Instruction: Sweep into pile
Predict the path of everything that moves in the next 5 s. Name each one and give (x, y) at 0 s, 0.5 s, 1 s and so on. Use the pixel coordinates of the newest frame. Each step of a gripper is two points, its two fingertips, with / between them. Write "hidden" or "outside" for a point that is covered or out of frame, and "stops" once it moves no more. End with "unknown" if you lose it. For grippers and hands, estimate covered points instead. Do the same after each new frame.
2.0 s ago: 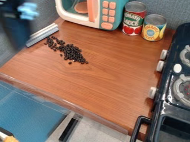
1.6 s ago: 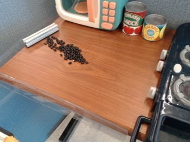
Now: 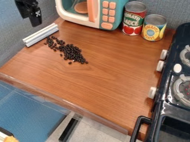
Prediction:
silver metal bar: (41, 35) (41, 35) (41, 35) (41, 35) (41, 35) (41, 35) (41, 35) (41, 35) (41, 35) (41, 38) (43, 42)
black robot gripper: (37, 25)/(26, 17) (40, 31)/(29, 23) (44, 32)/(33, 25) (46, 34)/(35, 27) (49, 37)/(38, 29) (48, 37)/(38, 30) (48, 40)/(37, 32) (46, 39)/(38, 34) (45, 39)/(39, 34) (45, 43)/(39, 37) (48, 46)/(41, 40)

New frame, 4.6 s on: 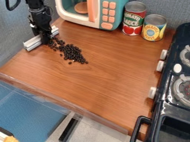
silver metal bar: (41, 39) (44, 42) (48, 44) (55, 48) (60, 52) (66, 54) (69, 57) (75, 60) (74, 60) (60, 36) (53, 31)
black beans: (68, 51) (69, 51) (70, 52) (72, 53) (76, 55) (80, 58) (83, 59) (88, 62) (92, 64) stops
black robot gripper: (45, 43)/(39, 38) (49, 47)/(42, 41) (53, 49)/(45, 43) (59, 53)/(52, 47) (65, 57)/(58, 51) (71, 59)/(63, 53) (75, 61)/(66, 55) (80, 64)/(72, 58) (79, 63)/(71, 58) (65, 39)/(56, 34) (58, 34)/(50, 28)

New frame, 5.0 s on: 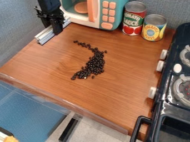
silver metal bar: (53, 31) (51, 37) (52, 41) (54, 41) (62, 43) (68, 46) (74, 49) (78, 51) (78, 46) (78, 41) (72, 25)
black robot gripper: (58, 34)/(50, 28) (56, 41)/(48, 35) (56, 45)/(49, 40) (59, 45)/(52, 39) (66, 47)/(59, 42) (72, 50)/(66, 44) (77, 54)/(71, 48) (81, 56)/(75, 50) (82, 50)/(75, 44) (82, 45)/(74, 39) (76, 30)/(69, 24)

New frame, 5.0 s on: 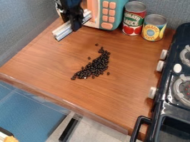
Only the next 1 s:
silver metal bar: (72, 25) (68, 32) (68, 37)
black robot gripper: (76, 30)/(69, 24) (72, 37)/(66, 30) (70, 42)/(66, 35)

